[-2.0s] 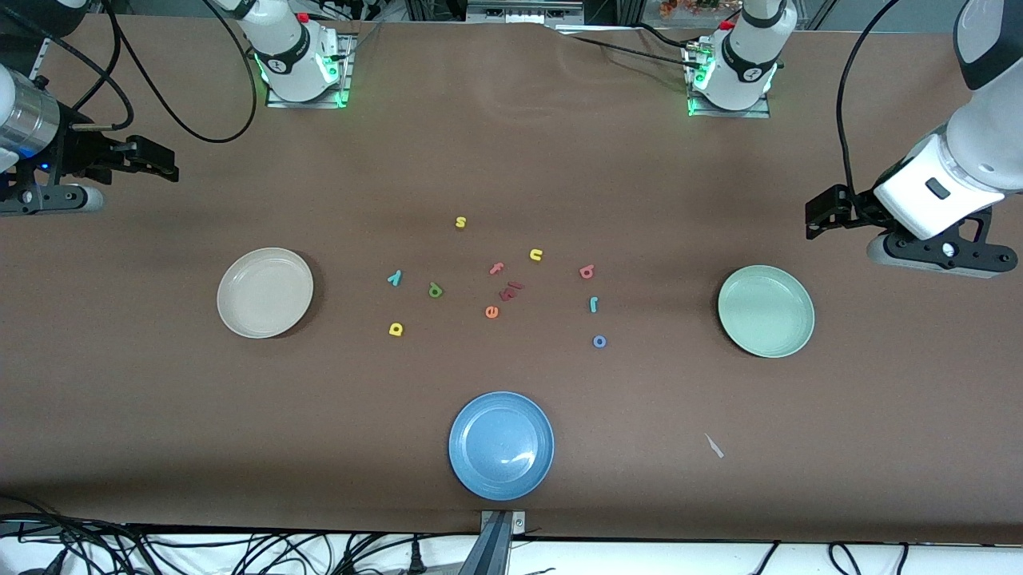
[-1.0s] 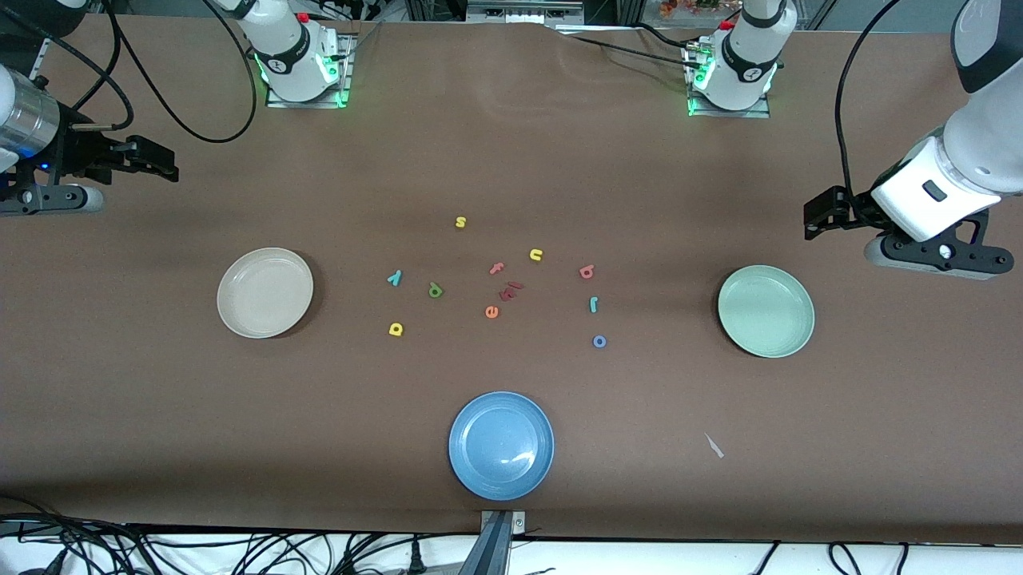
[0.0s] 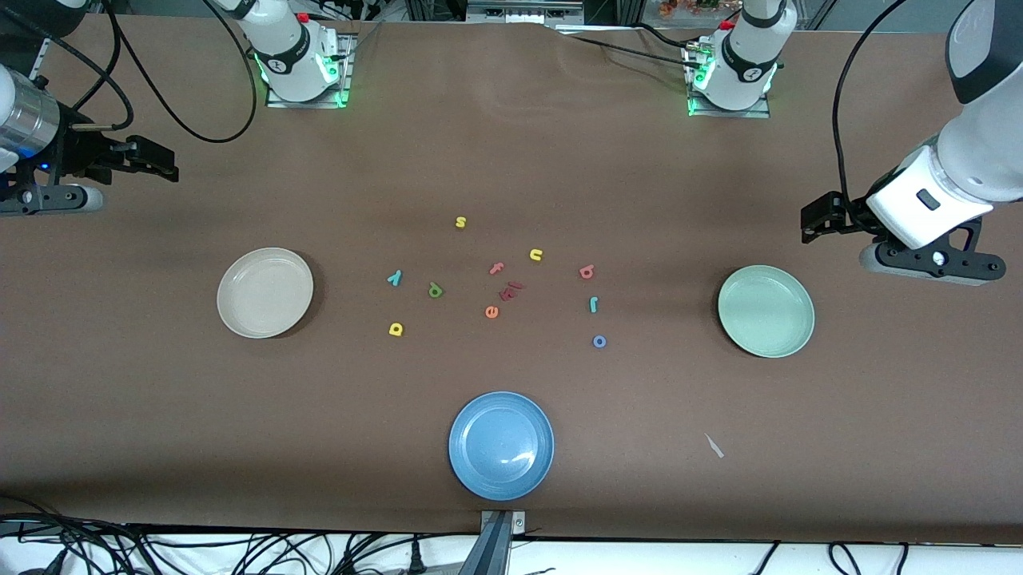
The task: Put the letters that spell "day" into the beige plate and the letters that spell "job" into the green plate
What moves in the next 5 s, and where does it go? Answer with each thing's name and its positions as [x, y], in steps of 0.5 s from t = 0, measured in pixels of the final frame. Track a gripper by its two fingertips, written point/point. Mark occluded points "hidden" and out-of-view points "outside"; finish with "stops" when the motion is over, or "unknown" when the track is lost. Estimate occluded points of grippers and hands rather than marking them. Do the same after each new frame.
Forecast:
robot's left gripper: [806, 236]/[871, 245] [806, 237]/[871, 246] [806, 237]/[870, 246] [806, 237]/[870, 246] [806, 237]/[871, 246] [823, 240]/[888, 247] [831, 246]/[895, 251] [832, 250]/[895, 255] [836, 254]/[898, 258] [829, 256]/[890, 260] [825, 256]/[887, 260]

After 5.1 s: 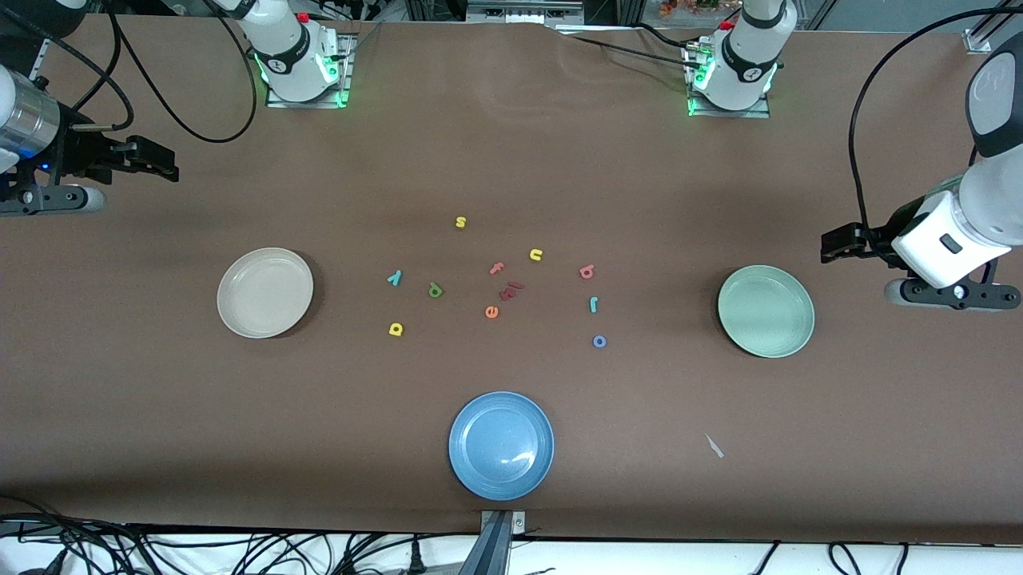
robot's left gripper: [825, 256]/[887, 260] [803, 257]/[863, 263] [755, 262]/[812, 266] [686, 268]/[740, 269] [677, 269]/[729, 267] [650, 271]/[700, 265] [616, 302]/[659, 292] [568, 275]/[605, 269] [570, 278]/[609, 271] [573, 269]/[608, 263] [566, 264]/[596, 261]
robot's right gripper: [114, 178]/[174, 176] [114, 179]/[175, 176] [114, 179]/[175, 177] [128, 183]/[189, 180] [184, 189]/[242, 191] [271, 211]/[323, 218] [328, 230]/[373, 239] [354, 244]/[396, 251] [361, 257]/[399, 271] [373, 265]/[409, 282] [377, 272]/[412, 287]

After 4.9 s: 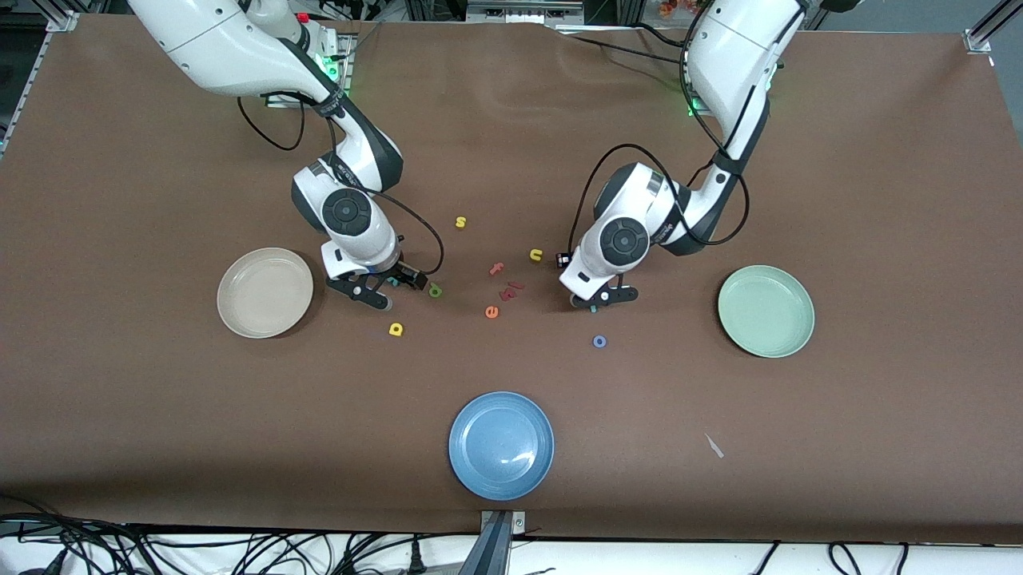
teal letter y: [395, 278] hidden hidden hidden hidden hidden hidden [280, 308] stops
robot's left gripper: [567, 262]/[598, 259] [570, 269]/[599, 266] [573, 269]/[598, 267] [575, 273]/[595, 271] [577, 274]/[592, 272] [579, 274]/[591, 273] [587, 272]/[599, 271] [656, 281]/[669, 281] [752, 298]/[765, 299] [738, 303]/[760, 305] [690, 313]/[730, 314]
robot's right gripper: [377, 269]/[413, 285] [380, 276]/[407, 288] [385, 277]/[403, 286] [390, 280]/[400, 284] [387, 283]/[397, 287] [346, 291]/[358, 294] [295, 298]/[308, 298] [260, 302]/[273, 301] [261, 301]/[297, 299] [295, 304]/[338, 307] [344, 313]/[387, 320]

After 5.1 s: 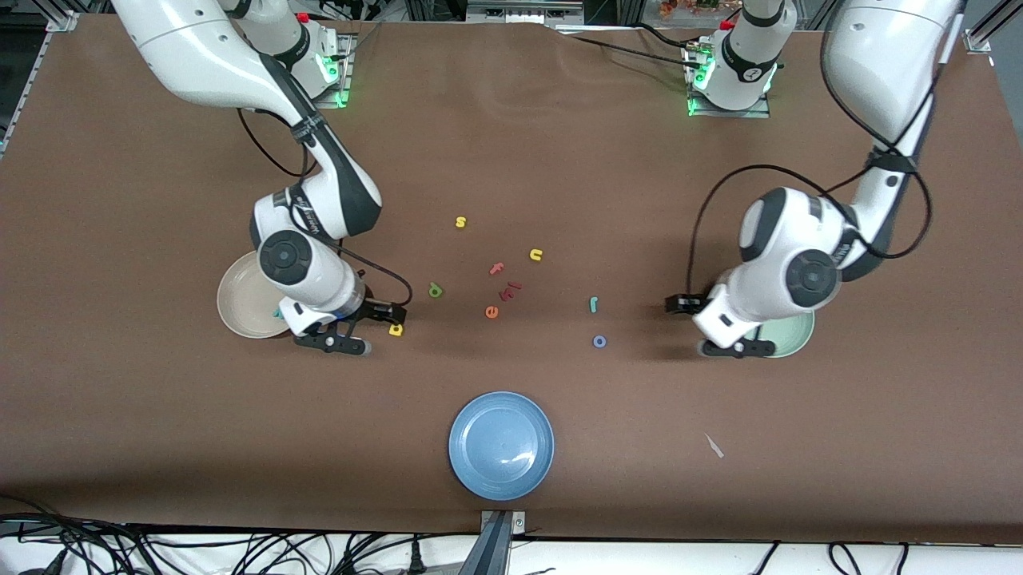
yellow letter d: [395, 329] [395, 329] [395, 329] [395, 329] hidden hidden hidden [322, 304] [274, 289] [275, 295] hidden
teal letter j: [593, 303] [593, 303] hidden hidden hidden hidden hidden hidden hidden [778, 307] [778, 307]
robot's left gripper: [672, 308]/[711, 309] [613, 298]/[647, 294] [577, 300]/[605, 297] [580, 303]/[603, 301] [584, 304]/[601, 303] [591, 305]/[595, 304] [609, 310]/[613, 310] [726, 318]/[730, 318] [785, 304]/[789, 305] [775, 308]/[790, 309] [731, 333]/[774, 338]
robot's right gripper: [352, 314]/[394, 321] [370, 319]/[411, 326] [374, 323]/[410, 329] [376, 324]/[408, 329] [383, 328]/[400, 331] [385, 330]/[397, 332] [365, 325]/[377, 327] [314, 303]/[327, 303] [268, 287]/[281, 285] [251, 289]/[276, 282] [274, 290]/[317, 279]

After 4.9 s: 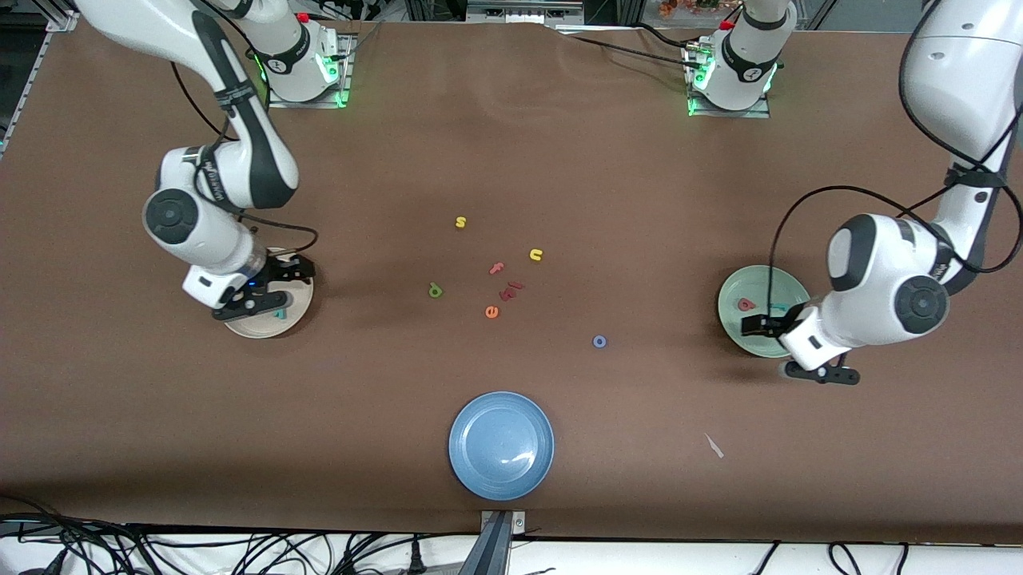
blue letter o: [599, 340] [599, 340] [599, 340] hidden hidden hidden hidden hidden hidden [758, 292] [756, 293]
robot's left gripper: [743, 331]/[785, 336] [655, 326]/[699, 325] [581, 327]/[620, 320] [586, 344]/[617, 337] [581, 338]/[608, 335] [586, 341]/[609, 338] [593, 342]/[608, 340] [597, 348]/[609, 347] [696, 331]/[710, 331] [769, 290]/[781, 292] [752, 288]/[772, 290]
robot's right gripper: [263, 291]/[306, 280] [326, 288]/[368, 273] [374, 290]/[412, 270] [401, 298]/[437, 277] [412, 300]/[445, 277] [420, 300]/[442, 284] [424, 298]/[441, 286] [427, 297]/[437, 290] [416, 299]/[427, 293] [363, 302]/[376, 302] [300, 300]/[314, 301]

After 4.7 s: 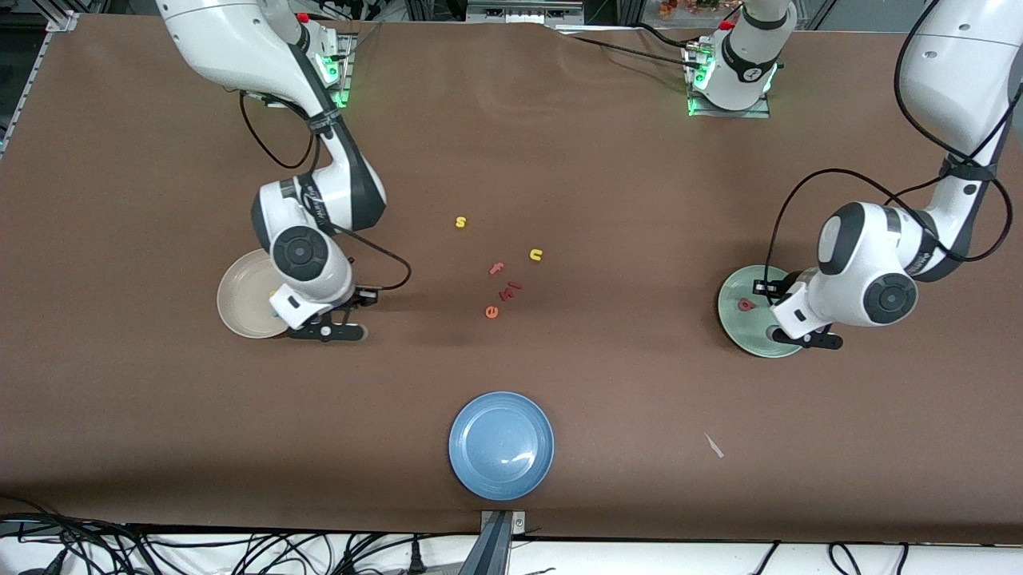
robot's left gripper: [760, 288]/[771, 289] [760, 295]/[795, 300] [828, 306]/[889, 312] [862, 303]/[928, 308] [873, 296]/[942, 298] [838, 266]/[909, 271] [840, 249]/[911, 254] [829, 230]/[900, 235] [828, 231]/[898, 235] [827, 231]/[897, 235] [840, 219]/[911, 222]
robot's right gripper: [339, 303]/[352, 304] [277, 296]/[291, 296] [270, 293]/[285, 292] [250, 285]/[296, 279] [261, 259]/[311, 256] [257, 238]/[310, 237] [257, 212]/[312, 210] [201, 179]/[260, 175] [138, 174]/[199, 171] [115, 172]/[177, 172] [115, 175]/[176, 175]

